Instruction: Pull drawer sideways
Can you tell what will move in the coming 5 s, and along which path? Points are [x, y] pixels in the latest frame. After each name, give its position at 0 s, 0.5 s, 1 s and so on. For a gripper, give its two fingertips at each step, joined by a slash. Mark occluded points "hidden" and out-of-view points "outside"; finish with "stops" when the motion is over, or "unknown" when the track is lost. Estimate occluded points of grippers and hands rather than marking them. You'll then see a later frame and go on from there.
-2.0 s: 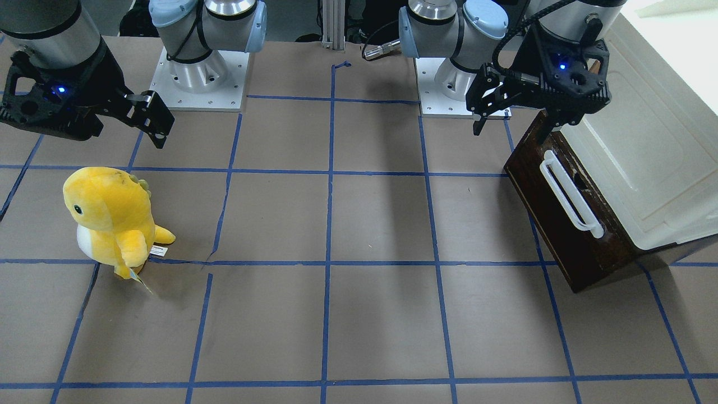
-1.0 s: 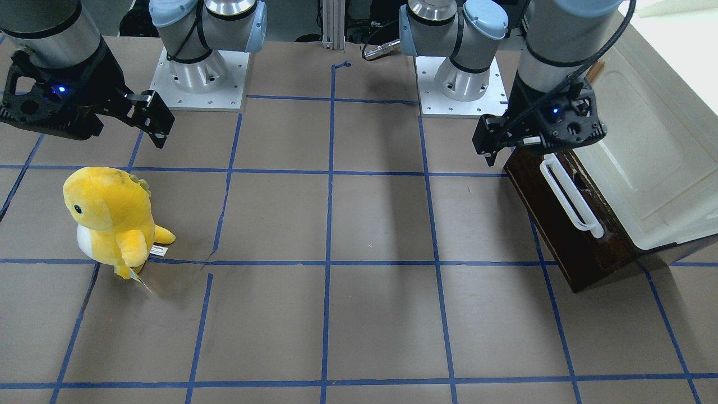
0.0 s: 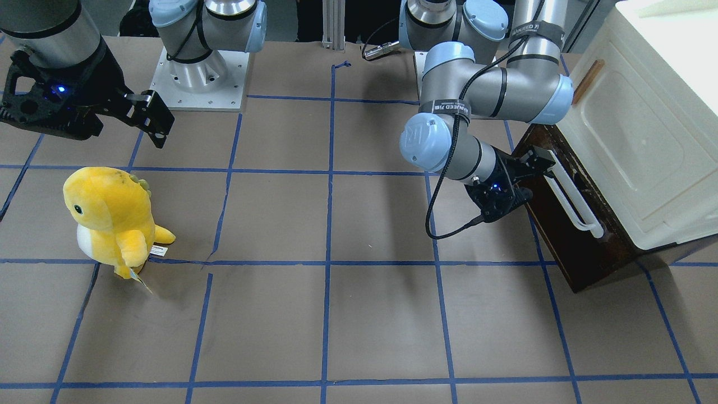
robot's left gripper: [551, 174]/[514, 199] [568, 188]/[535, 210] [587, 197]/[559, 214] [588, 199]/[561, 214] [584, 202]/[563, 213] [578, 206]/[568, 211] [577, 206]/[570, 209] [577, 205]/[570, 208] [573, 208]/[566, 211] [570, 211]/[563, 214] [564, 211]/[557, 215]

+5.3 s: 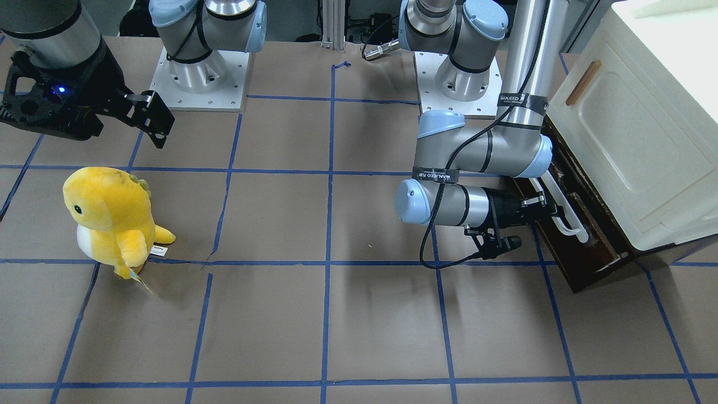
dark brown drawer with white handle: [580, 196] [577, 198] [574, 199] [570, 200] [565, 201] [561, 202] [558, 203] stops
robot's left gripper: [563, 212]/[556, 215] [560, 213]/[553, 217] [557, 216]/[550, 219] [552, 219]/[545, 222] [549, 220]/[541, 223] [540, 223]/[533, 226] [534, 225]/[527, 228] [534, 221]/[521, 226] [537, 214]/[500, 227] [498, 221]/[448, 228] [521, 195]/[466, 197]

